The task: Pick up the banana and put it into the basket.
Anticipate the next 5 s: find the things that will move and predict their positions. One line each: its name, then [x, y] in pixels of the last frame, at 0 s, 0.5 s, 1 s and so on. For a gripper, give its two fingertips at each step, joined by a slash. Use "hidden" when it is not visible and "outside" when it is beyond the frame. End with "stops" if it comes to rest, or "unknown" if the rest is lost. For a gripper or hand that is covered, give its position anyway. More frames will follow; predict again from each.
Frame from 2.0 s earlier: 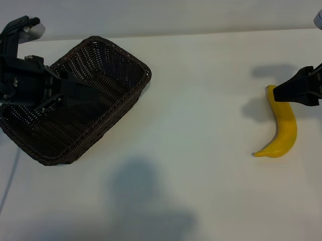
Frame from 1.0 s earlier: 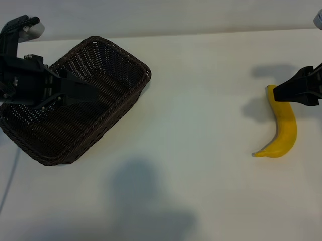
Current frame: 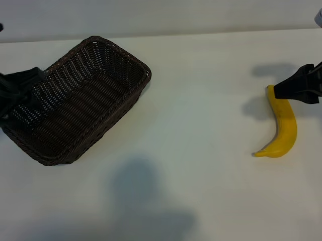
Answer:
dark brown wicker basket: [75, 100] [75, 100] [75, 100] [75, 100] [75, 100] [75, 100] [76, 100] [83, 94] [94, 84] [114, 82] [147, 93]
robot's left gripper: [18, 118]/[42, 106] [11, 132]/[34, 115] outside/[15, 127] [3, 155]/[24, 136] [12, 153]/[32, 135] [21, 154]/[39, 136] [28, 151]/[37, 142] [34, 142]/[39, 137] [34, 105]/[40, 101] [52, 95]/[57, 93] [97, 95]/[102, 94]

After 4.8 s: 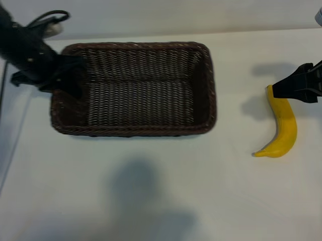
dark brown wicker basket: [134, 89] [162, 96] [164, 102] [165, 106] stops
robot's left gripper: [76, 94]/[82, 93] [106, 99]/[111, 98] [108, 108]/[114, 107] [109, 109]/[115, 108] [91, 87]/[110, 86] [37, 79]/[60, 82] outside/[7, 87] outside outside outside outside

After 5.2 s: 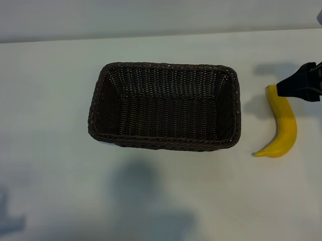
yellow banana: [283, 124] [283, 124] [283, 124] [283, 124] [283, 124] [283, 124] [283, 124] [283, 124] [283, 124] [289, 121] [297, 116]
robot's right gripper: [281, 90]/[301, 89] [280, 78]/[300, 80] [290, 86]/[317, 84] [280, 95]/[305, 92] [277, 105]/[300, 102] [272, 109]/[294, 105] [275, 106]/[296, 102] [273, 104]/[295, 100] [271, 114]/[292, 110] [275, 117]/[291, 114] [287, 106]/[304, 101]

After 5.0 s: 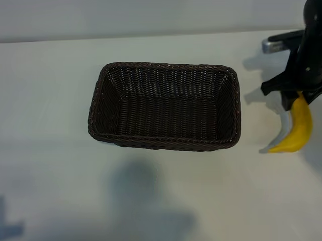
yellow banana: [297, 117] [299, 101] [272, 99] [232, 94] [199, 91] [190, 94] [181, 98] [173, 96] [168, 92] [172, 95] [171, 95]
robot's right gripper: [286, 108]/[303, 104] [287, 90]/[304, 85] [258, 90]/[275, 83] [217, 87]/[232, 77] [177, 85]/[182, 68] [170, 85]/[170, 67] [164, 101]/[164, 84] [163, 101]/[164, 84] [164, 105]/[167, 84] [159, 86]/[166, 64] [201, 55]/[217, 41]

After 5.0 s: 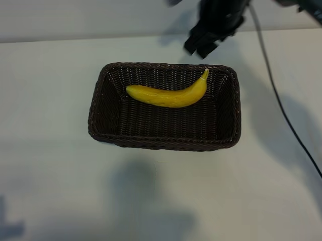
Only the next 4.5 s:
robot's right gripper: [201, 55]/[217, 41] [267, 28]/[288, 27] [300, 26]/[321, 25] outside outside outside outside outside outside outside

